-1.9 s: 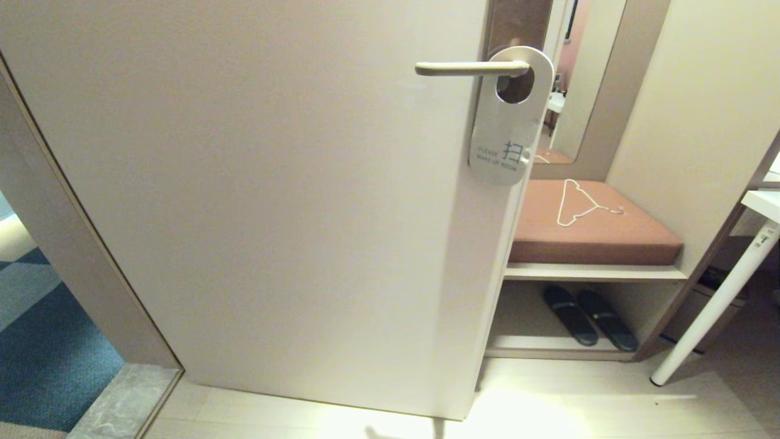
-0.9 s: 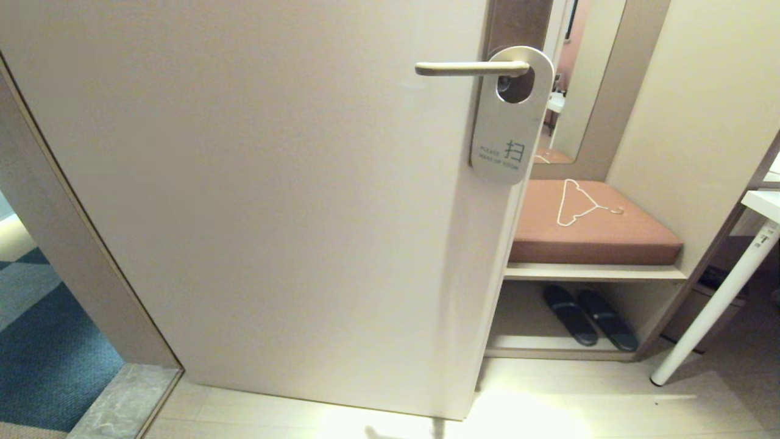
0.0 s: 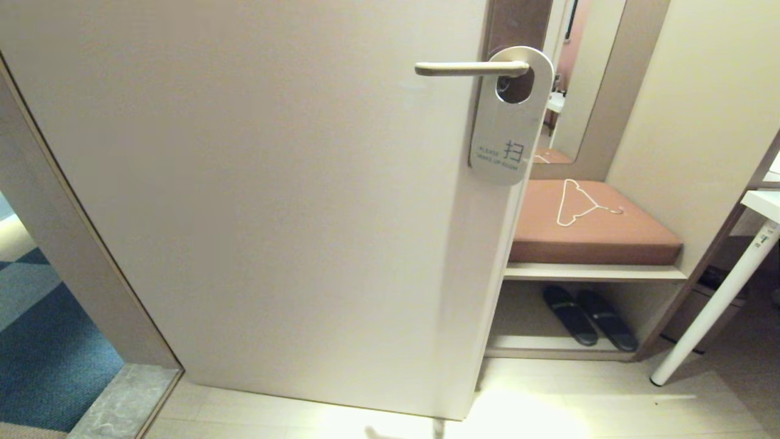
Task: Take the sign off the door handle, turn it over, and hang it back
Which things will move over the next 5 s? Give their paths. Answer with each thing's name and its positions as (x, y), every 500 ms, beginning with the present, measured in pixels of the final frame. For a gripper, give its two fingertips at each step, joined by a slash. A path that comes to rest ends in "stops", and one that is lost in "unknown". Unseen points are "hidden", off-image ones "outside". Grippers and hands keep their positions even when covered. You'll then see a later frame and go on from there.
robot's right gripper: outside outside outside (653, 192)/(668, 183) (603, 195)/(626, 174) (549, 156)/(579, 136) (517, 151)/(548, 131) (510, 144)/(538, 125) (491, 135)/(519, 117) (475, 144)/(503, 125) (480, 135)/(498, 122)

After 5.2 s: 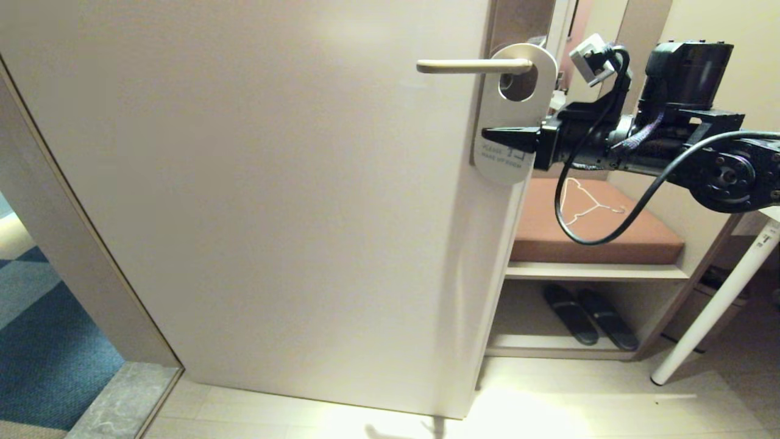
white door hanger sign: (516, 115) (512, 114) (516, 112) (514, 111) (511, 110) (502, 111) (486, 105) (466, 107) (446, 109) (428, 111) (412, 115)
robot's right gripper: (484, 127)/(495, 120) (489, 126)/(489, 126) (491, 122)/(492, 122) (481, 120)/(482, 120) (490, 121)/(491, 121) (476, 118)/(478, 118) (463, 116)/(465, 116) (444, 125)/(445, 125) (423, 117)/(425, 117) (406, 116)/(408, 117) (394, 112)/(396, 112)

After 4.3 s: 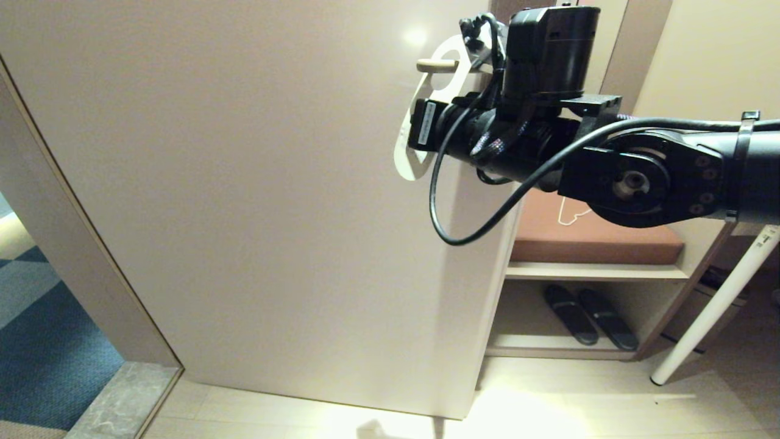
white door hanger sign: (433, 110) (417, 114) (402, 118) (409, 126) (464, 140) (486, 150) (431, 130) (352, 98) (300, 117) (252, 136) (262, 152)
robot's right gripper: (410, 115)/(411, 115) (399, 109)/(400, 110) (379, 111)/(381, 112) (384, 137)/(386, 137) (466, 160)/(468, 160) (450, 167)/(451, 166) (398, 141)/(399, 140) (314, 125)/(316, 124) (248, 151)/(251, 150) (220, 171)/(223, 169) (234, 206)/(237, 204)

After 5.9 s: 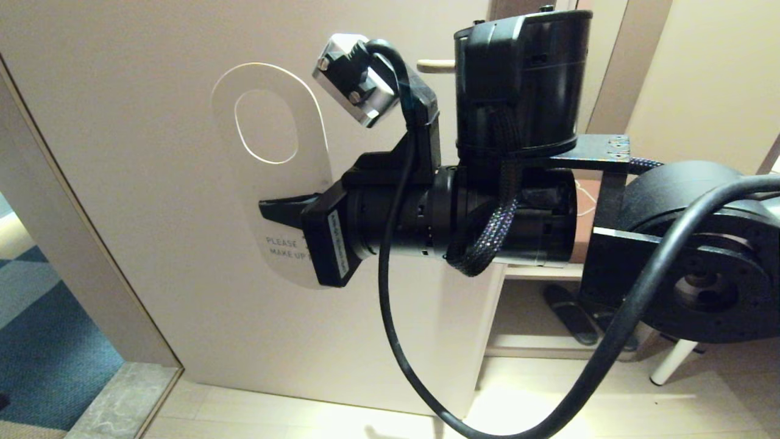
white door hanger sign: (279, 178) (286, 173) (293, 168) (275, 166) (252, 183) (232, 191) (214, 197) (203, 208) (190, 219) (171, 219) (155, 223)
robot's left gripper: outside (143, 372)/outside (215, 323)/(247, 384) (247, 296)/(270, 340) (238, 276)/(242, 316) (243, 236)/(248, 279) (260, 254)/(253, 295) (258, 272)/(231, 327) (253, 287)/(200, 361) (259, 295)/(202, 376) (260, 302)/(206, 384)
robot's right gripper: (255, 201)/(257, 200) (271, 190)/(274, 189) (266, 193)/(268, 192) (243, 191)/(246, 190) (215, 215)/(218, 214) (202, 221)/(204, 220) (178, 225)/(181, 223) (171, 234)/(174, 232) (151, 249)/(154, 247) (127, 249)/(131, 247) (104, 262)/(108, 259)

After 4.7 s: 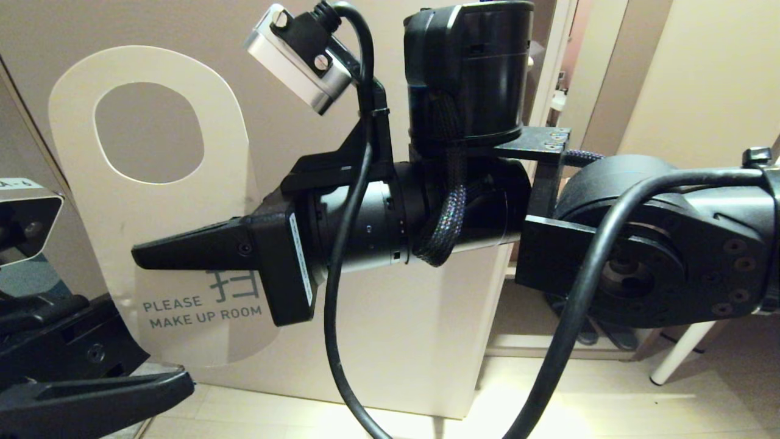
white door hanger sign: (165, 216) (150, 226) (150, 235) (156, 242) (151, 256) (144, 273) (134, 285) (122, 295) (108, 321) (69, 369) (28, 416)
robot's left gripper: (259, 295)/(203, 376) (260, 302)/(206, 384) (258, 309)/(214, 377) (241, 337)/(239, 339) (238, 340)/(237, 343) (230, 360)/(228, 363) (219, 377)/(217, 380) (209, 390)/(207, 394) (199, 409)/(197, 413) outside outside
robot's right gripper: (122, 250)/(126, 248) (104, 265)/(108, 263) (107, 271)/(111, 268) (108, 276)/(113, 273) (93, 294)/(121, 275) (48, 336)/(150, 261) (125, 338)/(226, 250) (354, 236)/(383, 198) (511, 217)/(511, 214) (596, 201)/(598, 200) (694, 276)/(695, 276)

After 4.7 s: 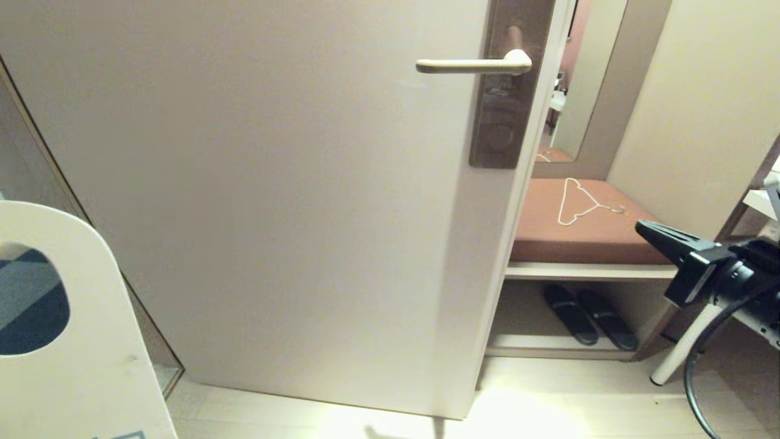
white door hanger sign: (40, 406) (17, 425) (0, 438) (2, 414) (22, 336) (78, 246) (134, 155) (190, 105) (247, 101) (304, 96) (343, 95)
robot's left gripper: outside outside outside outside (71, 384)/(71, 387) (107, 284)/(108, 285) (174, 205)/(175, 206) (247, 172)/(248, 172) (294, 159)/(296, 160) (334, 157)/(335, 157) (361, 156)/(362, 156)
robot's right gripper: (636, 222)/(637, 222) (739, 330)/(741, 330) outside outside stops

